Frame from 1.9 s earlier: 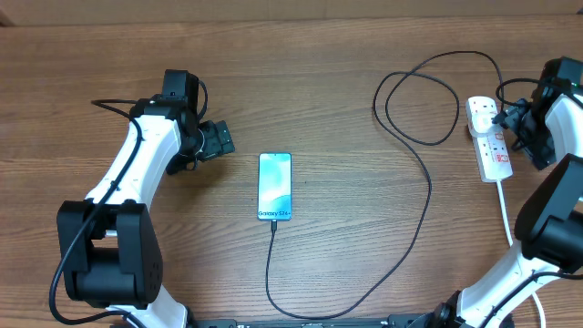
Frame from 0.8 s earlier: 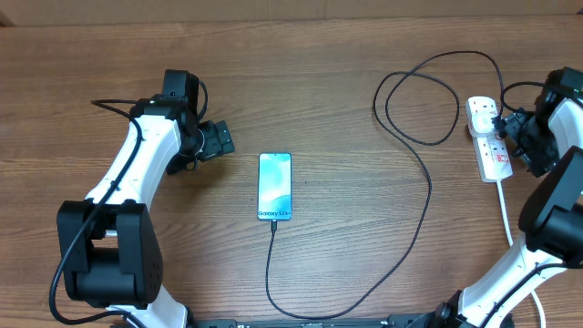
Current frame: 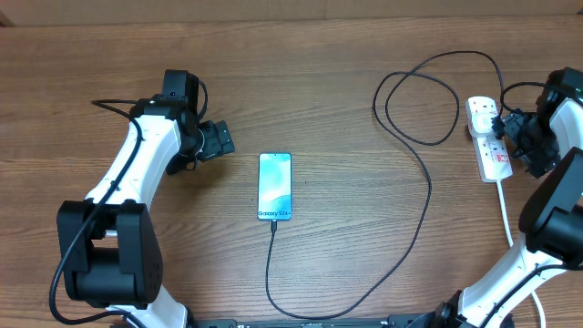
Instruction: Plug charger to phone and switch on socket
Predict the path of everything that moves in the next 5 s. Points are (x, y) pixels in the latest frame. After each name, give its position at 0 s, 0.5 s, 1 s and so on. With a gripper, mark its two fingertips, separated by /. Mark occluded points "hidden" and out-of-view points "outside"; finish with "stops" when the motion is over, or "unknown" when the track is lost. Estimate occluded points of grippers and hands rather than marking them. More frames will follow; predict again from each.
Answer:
robot's right gripper: (497, 138)/(526, 169) (481, 143)/(514, 171) (485, 138)/(519, 165) (485, 138)/(519, 165) (486, 137)/(522, 164) stops

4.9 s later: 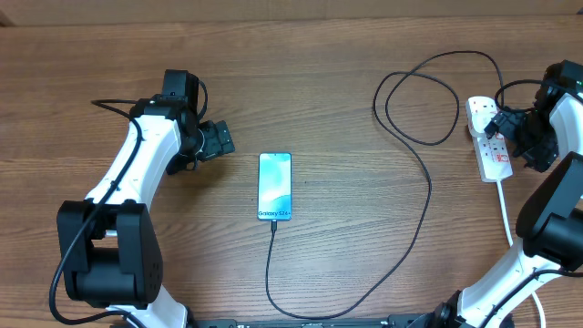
robot's left gripper: (186, 164)/(226, 148) (186, 164)/(226, 148) (187, 164)/(226, 148) (183, 157)/(223, 140) (177, 157)/(219, 140) (182, 167)/(222, 151) (201, 161)/(238, 149) (208, 159)/(246, 153) (202, 177)/(241, 174) (195, 203)/(234, 200) (181, 209)/(223, 204)

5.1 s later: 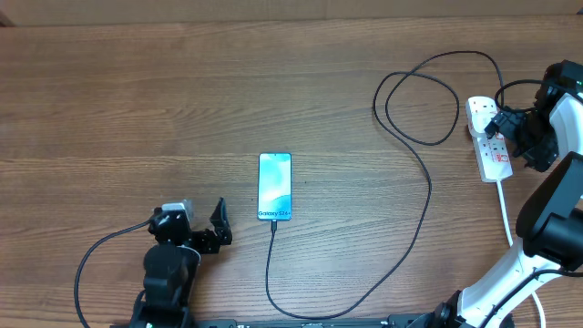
robot's left gripper: (178, 204)/(221, 200) (159, 194)/(206, 192) stops
robot's right gripper: (490, 136)/(526, 162) (490, 136)/(526, 162) (490, 136)/(526, 162) (490, 136)/(526, 162) (490, 136)/(526, 162) (506, 111)/(543, 140) (518, 101)/(557, 132) (538, 86)/(579, 120) (474, 96)/(519, 120) (457, 120)/(501, 143) (457, 120)/(500, 143)

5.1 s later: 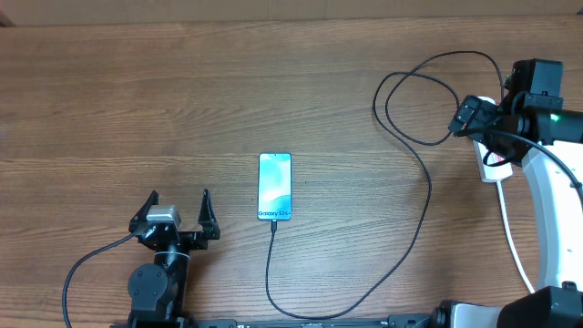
robot's right gripper: (457, 120)/(500, 143) (454, 123)/(497, 145) (455, 122)/(498, 144) (437, 113)/(480, 131) (414, 151)/(454, 165) (403, 183)/(440, 195) (402, 180)/(440, 189) (400, 189)/(438, 194) (400, 199)/(438, 203) (404, 195)/(444, 197) (407, 187)/(450, 184)

